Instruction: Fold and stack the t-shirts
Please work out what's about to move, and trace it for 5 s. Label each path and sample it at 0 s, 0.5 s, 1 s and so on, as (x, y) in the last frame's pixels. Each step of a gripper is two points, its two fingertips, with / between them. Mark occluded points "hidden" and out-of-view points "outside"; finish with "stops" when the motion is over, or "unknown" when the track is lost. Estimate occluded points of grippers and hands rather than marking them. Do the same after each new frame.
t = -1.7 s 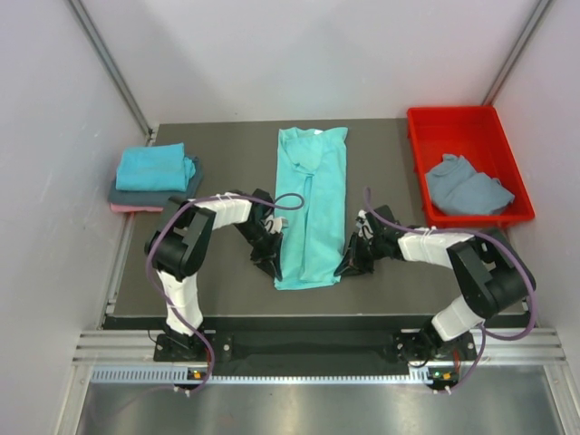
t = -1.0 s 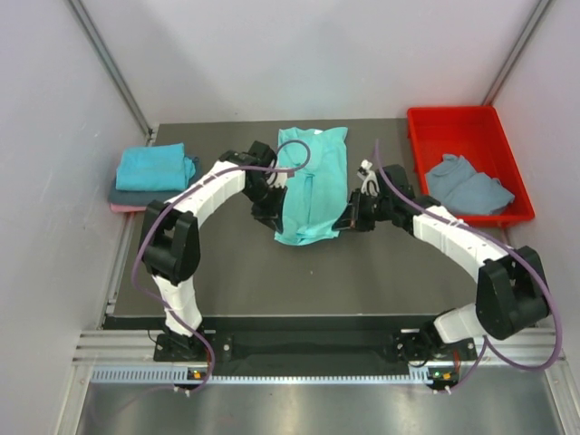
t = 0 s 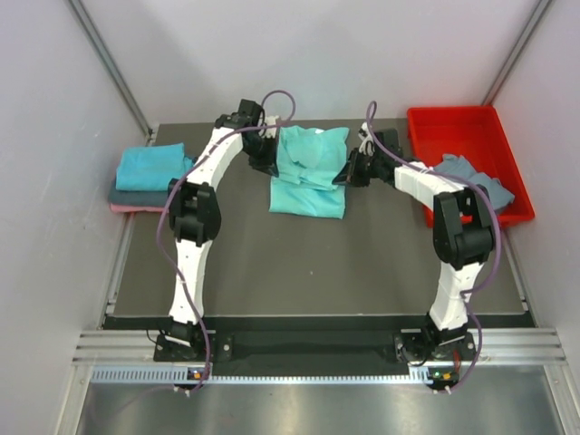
turquoise t-shirt: (310, 172) (310, 172) (310, 172) (310, 172) (310, 172) (310, 175) (310, 175) (310, 178) (311, 188) (312, 196) (310, 186)
robot's left gripper: (278, 176)/(278, 176) (271, 172)/(285, 172) (261, 189)/(276, 186) (269, 207)/(284, 201) (271, 210)/(282, 205) (274, 215)/(277, 213) (276, 215)/(276, 215) (276, 216)/(276, 216) (274, 190)/(274, 190) (273, 228)/(273, 228) (274, 205)/(274, 205)
robot's right gripper: (335, 182)/(335, 182) (331, 179)/(341, 182) (347, 199)/(358, 203) (343, 214)/(353, 219) (331, 208)/(340, 214) (333, 212)/(340, 217) (335, 216)/(343, 222) (339, 220)/(339, 220) (348, 190)/(348, 190) (355, 233)/(355, 233) (353, 205)/(353, 205)

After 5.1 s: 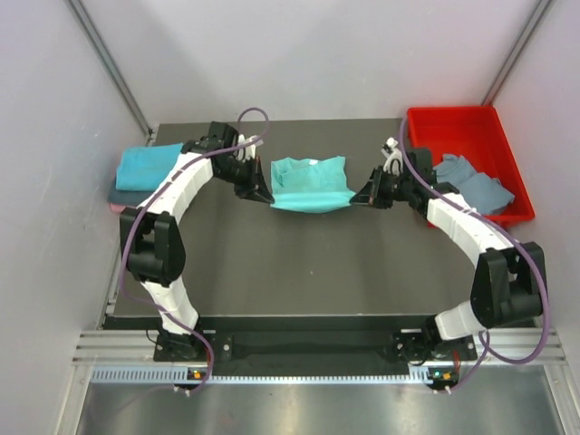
turquoise t-shirt: (310, 185) (310, 187) (308, 180) (309, 173) (310, 165) (313, 165) (317, 178) (314, 208) (314, 211) (313, 198) (313, 201)
robot's left gripper: (273, 201)/(273, 201) (274, 190)/(274, 190) (278, 164)/(278, 164) (278, 160)/(278, 160) (280, 143)/(280, 143) (283, 150)/(283, 150) (281, 191)/(281, 191) (276, 223)/(276, 223) (275, 207)/(275, 207) (275, 179)/(275, 179) (254, 166)/(271, 162)
robot's right gripper: (352, 201)/(352, 201) (344, 183)/(344, 183) (338, 165)/(338, 165) (339, 158)/(339, 158) (343, 151)/(343, 151) (351, 157)/(351, 157) (360, 190)/(360, 190) (367, 225)/(367, 225) (356, 190)/(356, 190) (347, 170)/(347, 170) (342, 157)/(352, 160)

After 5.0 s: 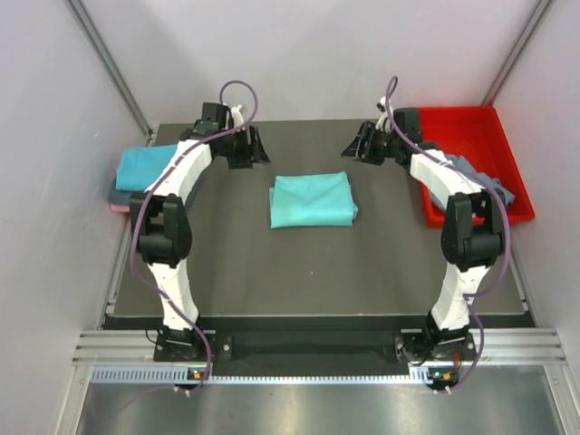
turquoise t-shirt: (313, 201) (313, 201) (313, 201) (313, 201) (313, 201) (300, 193) (260, 176) (216, 166) (191, 149) (177, 141) (165, 146)
robot's left gripper: (253, 167)/(269, 162) (252, 205)/(265, 193) (261, 210)/(272, 198) (273, 210)/(282, 198) (283, 208)/(286, 205) (279, 197)/(279, 197) (237, 167)/(237, 167) (202, 160)/(202, 160) (178, 135)/(178, 135) (152, 130)/(152, 130) (141, 136)/(141, 136)
robot's right gripper: (342, 155)/(352, 158) (332, 186)/(342, 189) (324, 200)/(334, 203) (325, 204)/(335, 207) (324, 205)/(334, 207) (326, 197)/(340, 199) (339, 165)/(357, 162) (345, 147)/(361, 147) (341, 152)/(357, 154) stops

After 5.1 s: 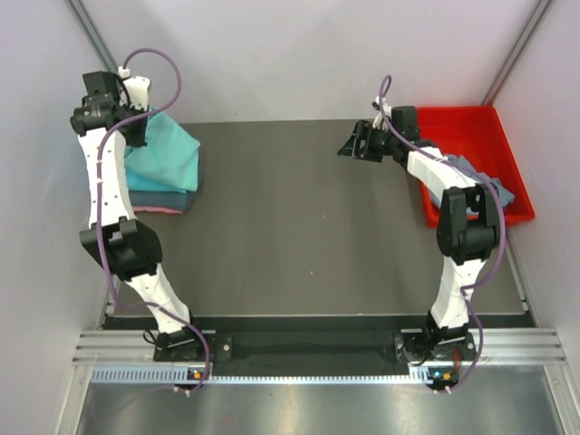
turquoise t-shirt: (164, 152) (162, 157) (157, 160) (153, 160) (151, 160) (150, 159) (148, 162) stops
robot's left gripper: (141, 142)/(141, 142) (129, 149)/(129, 149) (122, 156)/(122, 156) (112, 157)/(123, 160) (154, 116)/(175, 124) (170, 115)/(192, 121) (131, 140)/(152, 143) (140, 131)/(161, 133) (170, 123)/(191, 126) (121, 130)/(144, 130) (178, 91)/(207, 93)
robot's right gripper: (339, 153)/(354, 155) (339, 156)/(354, 158) (339, 156)/(354, 158) (339, 156)/(354, 158) (342, 155)/(359, 156) (347, 145)/(366, 143) (349, 149)/(368, 147) (347, 151)/(367, 150) (346, 153)/(365, 151) (345, 152)/(364, 152) (384, 93)/(418, 91)

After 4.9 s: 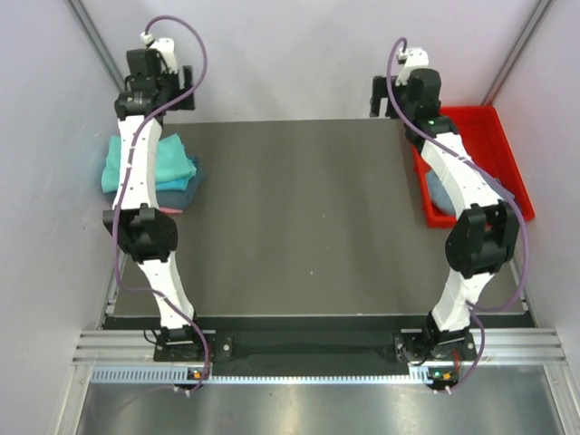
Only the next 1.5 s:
robot's left gripper: (162, 99)/(190, 100) (205, 98)/(232, 98) (213, 106)/(238, 106) (226, 113)/(252, 116)
robot's right gripper: (372, 101)/(404, 98) (397, 111)/(433, 109) (396, 117)/(431, 115) (389, 117)/(424, 118)

